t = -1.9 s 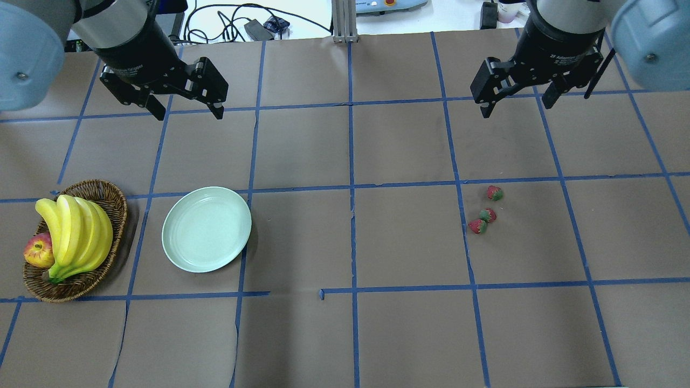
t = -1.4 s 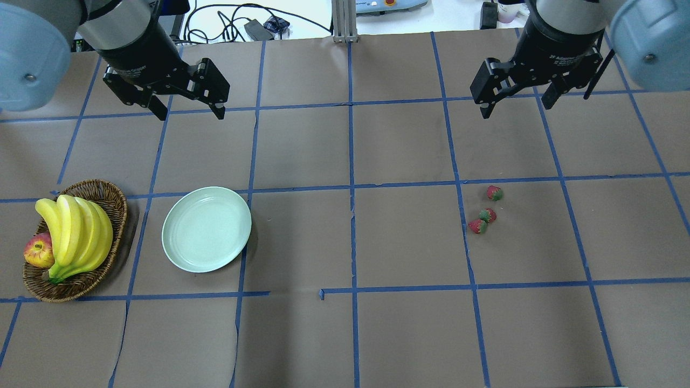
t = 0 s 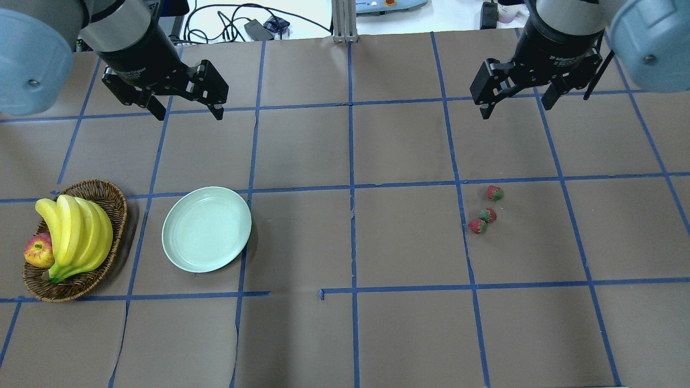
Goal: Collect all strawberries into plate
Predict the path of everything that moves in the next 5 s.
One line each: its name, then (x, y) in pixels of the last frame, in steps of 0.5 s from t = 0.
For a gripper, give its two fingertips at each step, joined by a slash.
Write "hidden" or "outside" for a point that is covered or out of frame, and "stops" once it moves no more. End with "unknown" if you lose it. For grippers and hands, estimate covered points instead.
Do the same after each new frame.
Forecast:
red strawberry: (494, 193) (494, 193) (494, 193) (494, 193) (494, 193) (494, 193) (494, 193) (490, 191) (454, 168) (368, 178) (321, 209)
robot's left gripper: (166, 117)/(219, 116) (166, 118)/(219, 116) (168, 124)/(221, 123) (168, 126)/(221, 125) stops
robot's right gripper: (486, 115)/(542, 107) (482, 126)/(534, 118) (485, 139)/(531, 136) (477, 172)/(518, 169) (478, 188)/(517, 186) (479, 193)/(517, 192) (485, 196)/(510, 195) (490, 188)/(503, 188) (455, 166)/(468, 167) (360, 178)/(373, 181) (311, 212)/(325, 215)

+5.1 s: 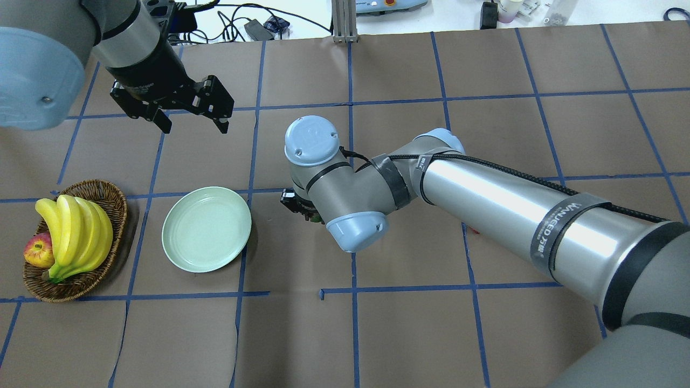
red strawberry: hidden hidden (488, 216) (488, 216) (488, 216) (488, 216) (488, 212) (488, 204) (488, 196) (441, 186) (366, 211)
robot's right gripper: (310, 216)/(323, 219) (304, 223)/(328, 228) (330, 198)/(370, 204) (409, 158)/(447, 168) (473, 165)/(513, 174) (474, 196)/(511, 213) (472, 206)/(508, 224) (479, 212)/(498, 221) (482, 200)/(495, 207) (434, 172)/(447, 177) (352, 206)/(366, 210)

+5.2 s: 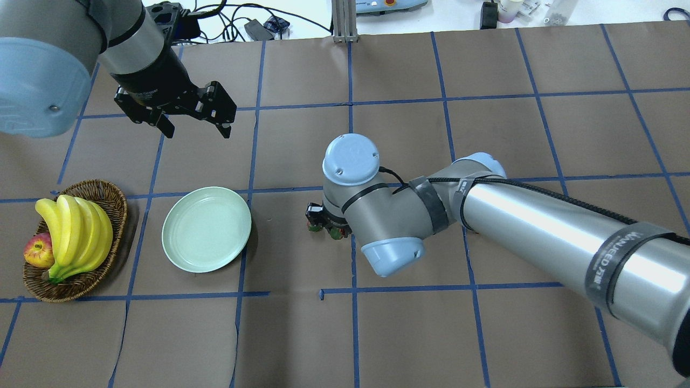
red strawberry: (337, 232) (331, 263) (326, 274) stops
red strawberry: hidden hidden hidden hidden (478, 226) (478, 225) (478, 221) (479, 217) (428, 192) (362, 197) (318, 207)
robot's right gripper: (333, 229)/(347, 232) (326, 260)/(341, 263) (318, 253)/(351, 258) (347, 211)/(388, 219) (430, 185)/(471, 195) (463, 211)/(503, 214) (463, 225)/(499, 227) (471, 219)/(486, 221) (420, 186)/(434, 189) (346, 201)/(359, 204) (300, 197)/(313, 201)

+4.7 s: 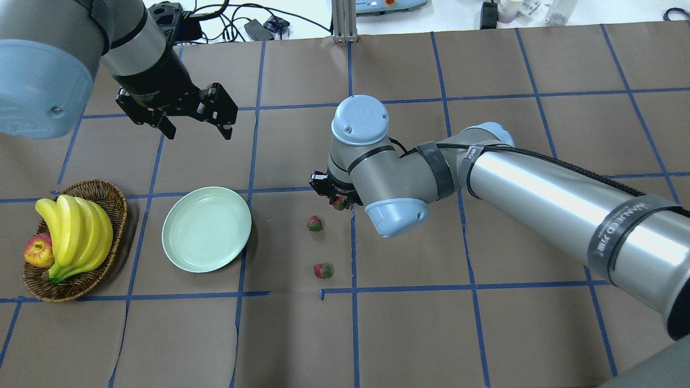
red strawberry: (341, 202) (306, 210) (294, 213) (295, 209) stops
robot's right gripper: (331, 200)/(345, 204) (291, 204)/(304, 208) (281, 215)/(299, 219) (282, 200)/(321, 209) (361, 158)/(401, 166) (453, 174)/(494, 172) (489, 145)/(535, 143) (511, 111)/(565, 108) (515, 104)/(571, 100) (500, 118)/(556, 111) (490, 120)/(546, 115)

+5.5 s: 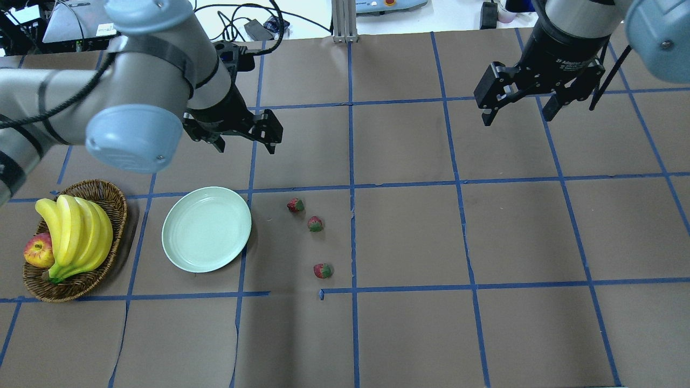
red strawberry: (295, 205) (295, 205) (295, 205) (293, 206) (285, 205) (255, 202) (229, 210) (219, 226) hidden (218, 228) (218, 228)
robot's left gripper: (225, 149)/(271, 150) (255, 178)/(296, 175) (263, 198)/(300, 193) (273, 205)/(304, 202) (281, 202)/(296, 201) (260, 187)/(276, 186) (215, 212)/(232, 213) (210, 219)/(232, 221) (230, 203)/(270, 203) (281, 210)/(320, 206) (297, 220)/(326, 217)

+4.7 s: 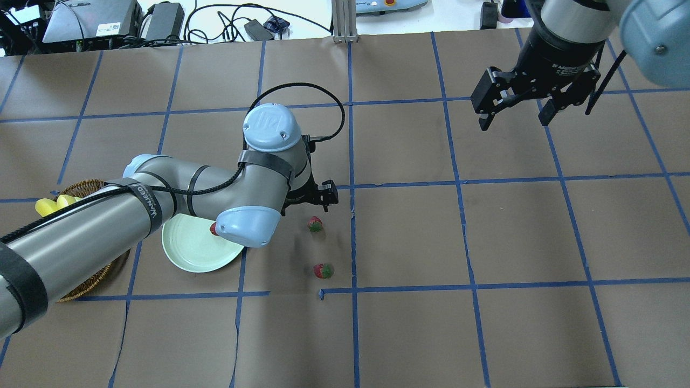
red strawberry: (315, 224) (315, 224) (302, 211) (274, 206) (234, 210) (193, 214) hidden hidden (193, 209) stops
robot's left gripper: (288, 214)/(326, 210) (300, 222)/(324, 220) (304, 216)/(317, 215) (250, 191)/(263, 191) (205, 211)/(218, 211) (196, 208)/(223, 210) (233, 200)/(273, 199) (287, 223)/(328, 220) (302, 259)/(341, 257) (308, 265)/(333, 265) (305, 254)/(319, 254)

